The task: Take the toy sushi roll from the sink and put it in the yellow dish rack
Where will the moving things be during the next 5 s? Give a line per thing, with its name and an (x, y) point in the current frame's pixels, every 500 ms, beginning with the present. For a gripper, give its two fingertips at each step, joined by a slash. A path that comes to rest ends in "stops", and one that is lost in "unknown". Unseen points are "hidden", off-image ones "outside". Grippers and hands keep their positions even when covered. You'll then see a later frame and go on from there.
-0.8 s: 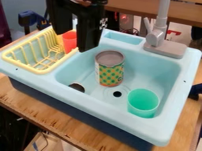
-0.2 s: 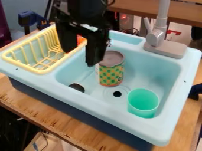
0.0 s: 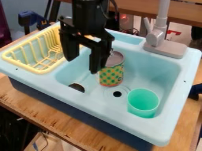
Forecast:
toy sushi roll: (76, 90) (76, 90) (76, 90) (76, 90) (76, 90) (84, 71) (73, 45) (44, 48) (27, 53) (28, 62) (35, 68)
black robot gripper: (70, 61)/(93, 73) (75, 75)/(99, 87) (68, 81)/(91, 93) (67, 88)/(86, 98) (68, 91)/(84, 99) (75, 71)/(91, 80) (64, 45)/(80, 54) (35, 49)/(52, 56) (18, 55)/(35, 60) (17, 61)/(37, 68) (19, 59)/(41, 62)

